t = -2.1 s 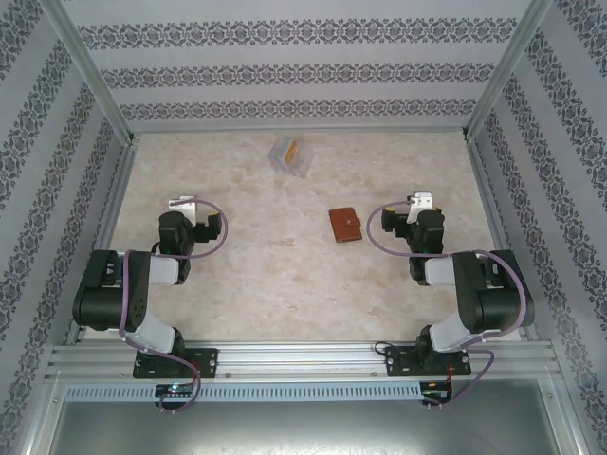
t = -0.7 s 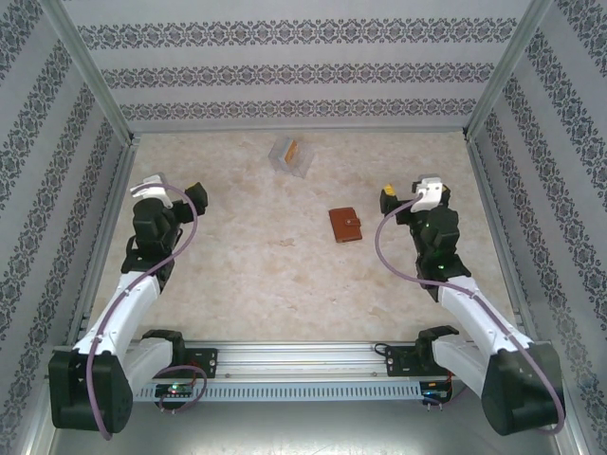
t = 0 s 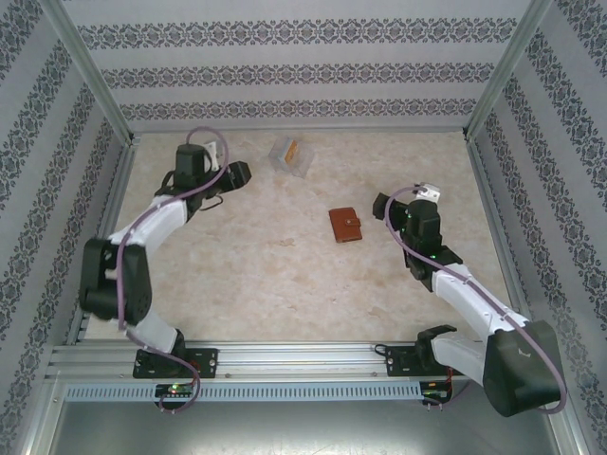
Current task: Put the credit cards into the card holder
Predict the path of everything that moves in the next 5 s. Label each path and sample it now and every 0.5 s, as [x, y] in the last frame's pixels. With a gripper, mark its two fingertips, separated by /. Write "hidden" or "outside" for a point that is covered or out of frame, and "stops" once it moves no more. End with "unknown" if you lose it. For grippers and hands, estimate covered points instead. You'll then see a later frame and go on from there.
brown leather card holder: [345, 225] [345, 225] [345, 225] [345, 225] [345, 225] [345, 225] [345, 225] [345, 225] [344, 227] [328, 250] [307, 273]
clear plastic stand with cards: [291, 156] [291, 156] [292, 160] [292, 163] [294, 171] [301, 195] stops
robot's left gripper: [230, 176]/[248, 171] [258, 150]/[268, 148] [266, 151]/[273, 150] [270, 153]/[270, 153] [272, 175]/[273, 175] [281, 203]/[282, 202] [277, 203]/[291, 198] [246, 201]/[276, 193] [236, 225]/[266, 220] [246, 235]/[273, 231] [247, 254]/[269, 249]
robot's right gripper: [385, 196]/[415, 207] [379, 203]/[411, 211] [381, 203]/[414, 211] [386, 205]/[419, 212] [382, 211]/[413, 217] [364, 223]/[391, 225] [343, 234]/[373, 230] [333, 232]/[362, 226] [336, 233]/[363, 227] [322, 259]/[347, 252] [296, 271]/[321, 274]

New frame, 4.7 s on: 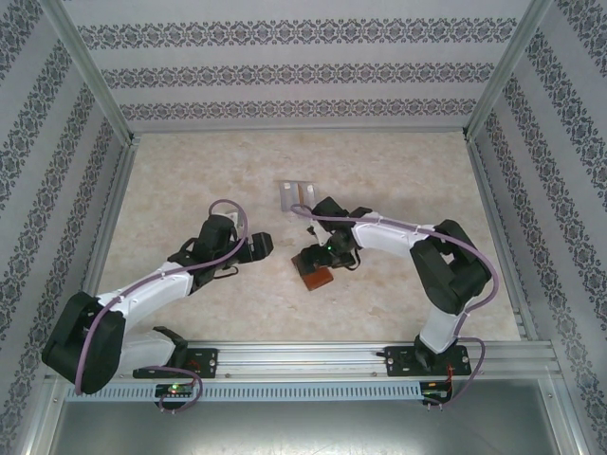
brown leather card holder: [312, 271] [303, 275] [301, 273] [300, 271] [298, 260] [296, 253] [297, 249] [298, 246] [299, 248] [303, 253] [307, 257]
robot's left gripper: [244, 246]/[269, 242] [255, 267]/[273, 262] [272, 279]/[286, 272] [288, 275]/[291, 273] [288, 261]/[289, 260] [285, 254]/[286, 254] [290, 247]/[290, 247] [290, 246]/[291, 246] [290, 249]/[290, 249] [294, 259]/[295, 259] [295, 262]/[296, 261]
robot's right gripper: [305, 272]/[332, 267] [308, 270]/[330, 274] [312, 281]/[322, 283] [310, 285]/[315, 286] [312, 269]/[320, 270] [301, 253]/[310, 254] [296, 248]/[307, 248] [303, 244]/[306, 244] [337, 249]/[337, 249] [351, 252]/[351, 252] [317, 258]/[333, 257]

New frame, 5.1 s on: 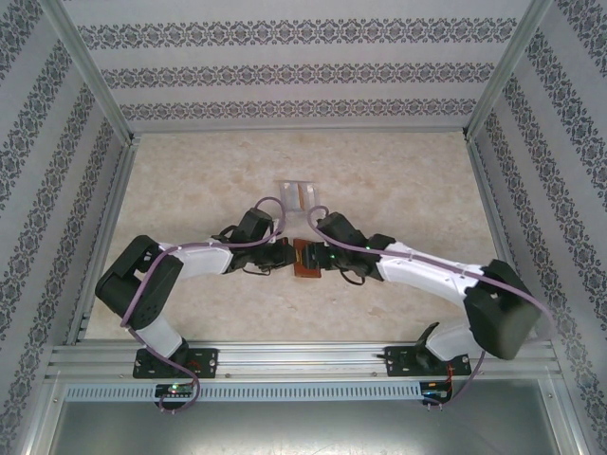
robot's left gripper: [296, 260]/[297, 259] [297, 260]/[298, 260] [297, 258]/[301, 256] [292, 259]/[305, 255] [285, 251]/[301, 244] [286, 254]/[298, 249] [281, 256]/[296, 251] [294, 256]/[301, 253] [289, 255]/[299, 252] stops
robot's right gripper: [308, 256]/[328, 255] [321, 255]/[338, 255] [328, 256]/[330, 256] [323, 249]/[323, 249] [316, 243]/[317, 243] [316, 243]/[316, 243] [340, 253]/[340, 253] [338, 253]/[338, 253] [344, 252]/[344, 252] [342, 256]/[351, 256] [337, 247]/[340, 247]

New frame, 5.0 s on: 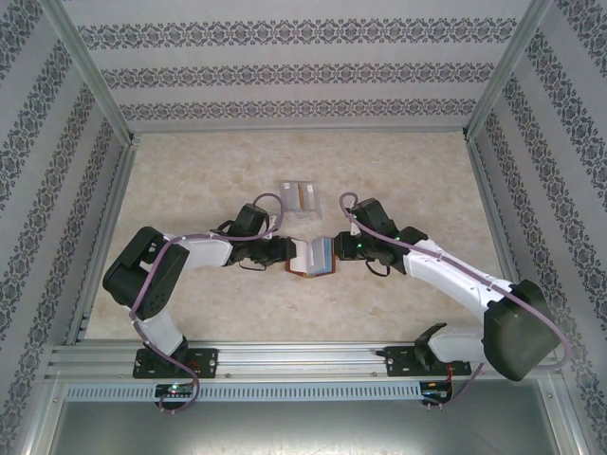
brown leather card holder: [310, 257] [311, 257] [311, 257] [311, 257] [309, 257] [307, 257] [305, 257] [307, 256] [303, 251] [300, 248] [299, 254]
robot's right gripper: [337, 247]/[341, 247] [324, 251]/[332, 252] [322, 252]/[330, 254] [325, 257]/[333, 259] [321, 255]/[329, 257] [321, 256]/[327, 258] [314, 253]/[322, 255] [303, 249]/[310, 252] [292, 239]/[298, 242] [288, 238]/[293, 240] [296, 250]/[296, 250]

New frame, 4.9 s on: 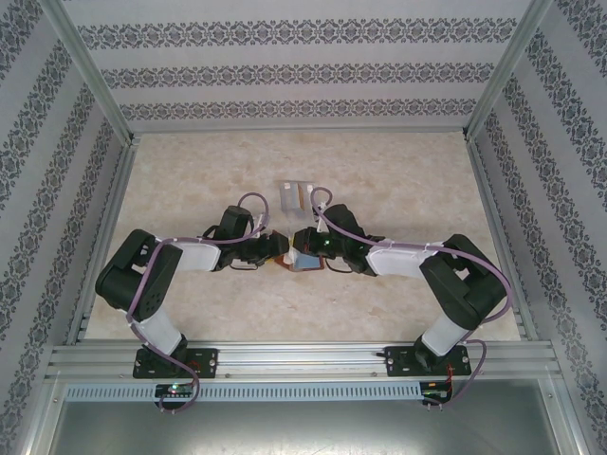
brown leather card holder: [299, 251] [298, 264] [314, 262] [328, 261] [324, 261] [319, 261] [323, 260] stops
robot's left gripper: [279, 255]/[291, 249] [273, 254]/[287, 248] [269, 246]/[274, 244] [270, 261]/[277, 258] [273, 263]/[279, 259] [276, 262]/[280, 260] [278, 261]/[281, 259] [282, 260]/[284, 258] [284, 259]/[286, 258] stops
robot's right gripper: [292, 242]/[293, 242] [304, 259]/[304, 259] [312, 256]/[312, 256] [324, 251]/[325, 251] [308, 253]/[316, 251] [297, 257]/[310, 256] [321, 241]/[341, 242] [319, 257]/[339, 262] [317, 258]/[335, 265] [320, 260]/[337, 267] [317, 257]/[331, 264]

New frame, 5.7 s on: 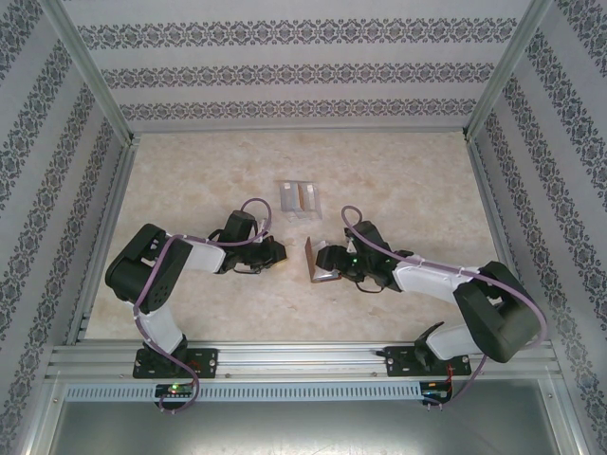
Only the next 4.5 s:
brown leather card holder: [323, 261] [321, 261] [322, 261] [322, 261] [320, 260] [315, 258] [309, 256] [306, 256] [298, 263] [298, 257]
robot's left gripper: [287, 258]/[288, 257] [287, 258]/[289, 257] [288, 257]/[290, 256] [290, 257]/[292, 256] [290, 257]/[292, 256] [292, 257]/[293, 256] [293, 256]/[294, 256] [293, 256]/[295, 255] [289, 254]/[291, 253] [273, 248]/[276, 246]
robot's right gripper: [318, 261]/[335, 268] [314, 265]/[331, 272] [317, 266]/[336, 273] [316, 266]/[334, 272] [316, 265]/[333, 270] [304, 257]/[322, 263] [296, 253]/[313, 261] [286, 244]/[302, 252] [281, 257]/[291, 260] [294, 264]/[296, 264]

